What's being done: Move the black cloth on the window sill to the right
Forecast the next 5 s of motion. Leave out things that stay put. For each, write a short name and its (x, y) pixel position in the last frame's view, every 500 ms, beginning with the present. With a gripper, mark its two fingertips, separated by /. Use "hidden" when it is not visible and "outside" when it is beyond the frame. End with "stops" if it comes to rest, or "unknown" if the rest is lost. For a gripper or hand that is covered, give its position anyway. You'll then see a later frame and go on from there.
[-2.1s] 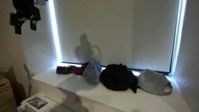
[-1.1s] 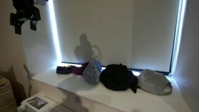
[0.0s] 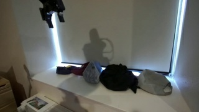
gripper: (61, 22)/(51, 28) (74, 23)/(64, 26) (80, 29)/(66, 33) (90, 40)/(79, 45) (99, 42)/(90, 46) (124, 50)/(116, 48) (125, 50)/(113, 48) (129, 51)/(118, 49) (131, 55)/(125, 50) (127, 70)/(122, 64) (128, 72)/(123, 66)

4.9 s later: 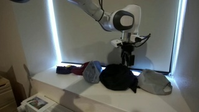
gripper: (128, 71)/(123, 65) (126, 81)/(122, 75) (125, 83)/(121, 77) (124, 86)/(122, 83) (127, 70)/(127, 70) (125, 57)/(124, 57) (125, 64)/(121, 62) (127, 72)/(122, 69) (127, 74)/(122, 71) (120, 81)/(114, 78) (123, 85)/(118, 82)

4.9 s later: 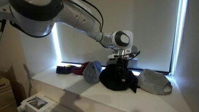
black cloth: (118, 78) (118, 78) (118, 78) (118, 78) (118, 77) (117, 72) (110, 60) (101, 54) (92, 48) (85, 44) (88, 52)
gripper: (121, 86)/(116, 82) (125, 84)/(121, 81) (124, 85)/(121, 83) (123, 85)/(122, 84) (121, 81)/(121, 81) (116, 54)/(116, 54) (104, 27)/(104, 27) (91, 13)/(91, 13) (83, 11)/(83, 11) (78, 12)/(77, 12) (87, 21)/(86, 22)

